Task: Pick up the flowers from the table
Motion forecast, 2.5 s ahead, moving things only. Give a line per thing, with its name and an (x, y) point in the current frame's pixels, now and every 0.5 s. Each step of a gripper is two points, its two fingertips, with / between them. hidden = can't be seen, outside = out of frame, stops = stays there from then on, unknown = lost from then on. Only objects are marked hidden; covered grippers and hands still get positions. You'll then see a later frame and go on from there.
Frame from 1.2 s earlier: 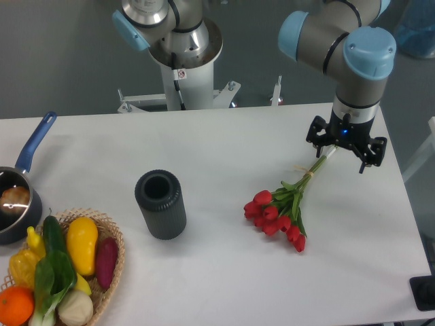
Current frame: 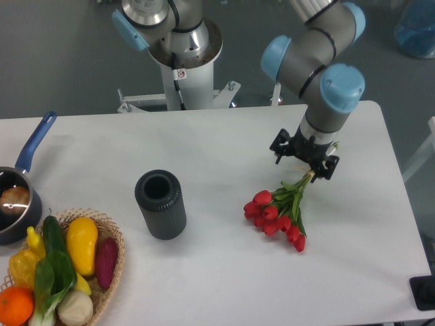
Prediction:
bouquet of red tulips: (286, 204) (286, 204) (294, 203) (307, 199) (320, 196) (338, 184)
robot gripper: (277, 163)/(313, 181) (272, 182)/(305, 199) (280, 189)/(307, 202) (299, 186)/(317, 193) (317, 183)/(327, 185) (336, 166)/(346, 168)

